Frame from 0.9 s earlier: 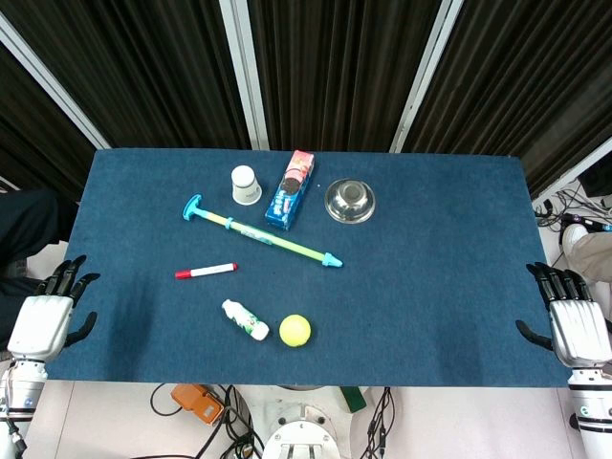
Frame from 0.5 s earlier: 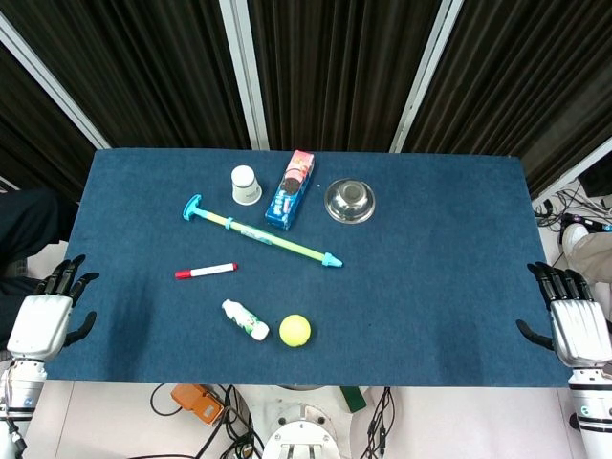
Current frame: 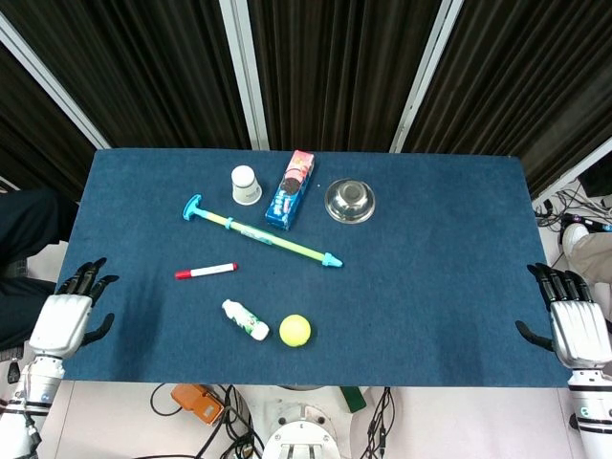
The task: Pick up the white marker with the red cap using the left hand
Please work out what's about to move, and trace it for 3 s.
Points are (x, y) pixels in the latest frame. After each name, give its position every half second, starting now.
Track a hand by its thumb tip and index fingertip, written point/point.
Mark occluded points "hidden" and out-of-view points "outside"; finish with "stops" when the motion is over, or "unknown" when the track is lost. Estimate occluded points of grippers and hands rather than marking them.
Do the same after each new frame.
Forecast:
white marker with red cap: (206, 271) (206, 271) (206, 271) (206, 271) (204, 268) (199, 253) (191, 233)
left robot hand: (112, 315)/(119, 277) (179, 289)/(189, 254) (200, 273)/(207, 249) (200, 281)/(206, 257) (197, 276)/(203, 258) (191, 260)/(196, 247) (183, 239)/(186, 228)

